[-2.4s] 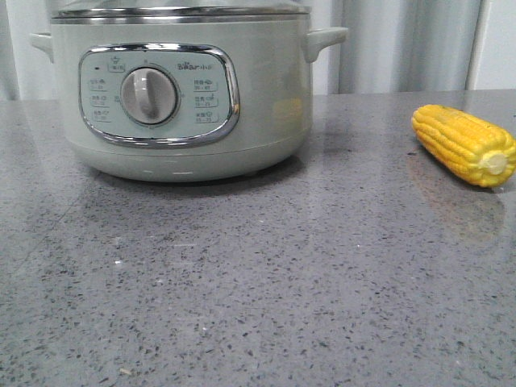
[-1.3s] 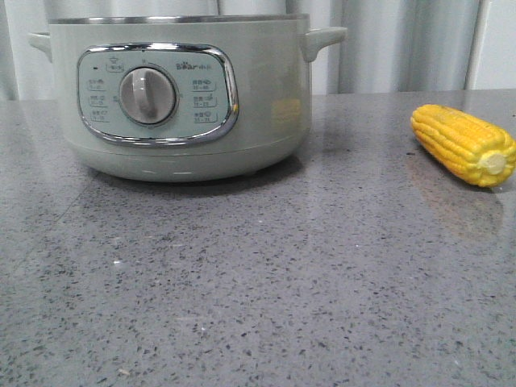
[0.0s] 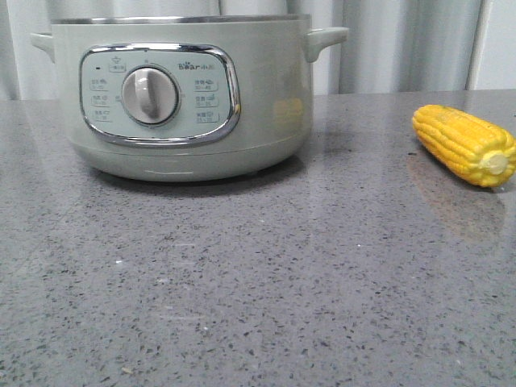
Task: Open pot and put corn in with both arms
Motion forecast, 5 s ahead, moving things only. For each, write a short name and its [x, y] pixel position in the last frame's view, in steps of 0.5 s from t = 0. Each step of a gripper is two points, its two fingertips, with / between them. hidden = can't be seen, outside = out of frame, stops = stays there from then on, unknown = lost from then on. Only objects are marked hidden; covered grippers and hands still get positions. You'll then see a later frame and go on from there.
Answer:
yellow corn cob: [465, 145] [466, 145] [466, 145] [467, 145] hidden [209, 12] hidden hidden hidden hidden hidden
right gripper: outside outside outside [436, 164]/[498, 151] outside [168, 19]/[226, 23] outside outside outside outside outside

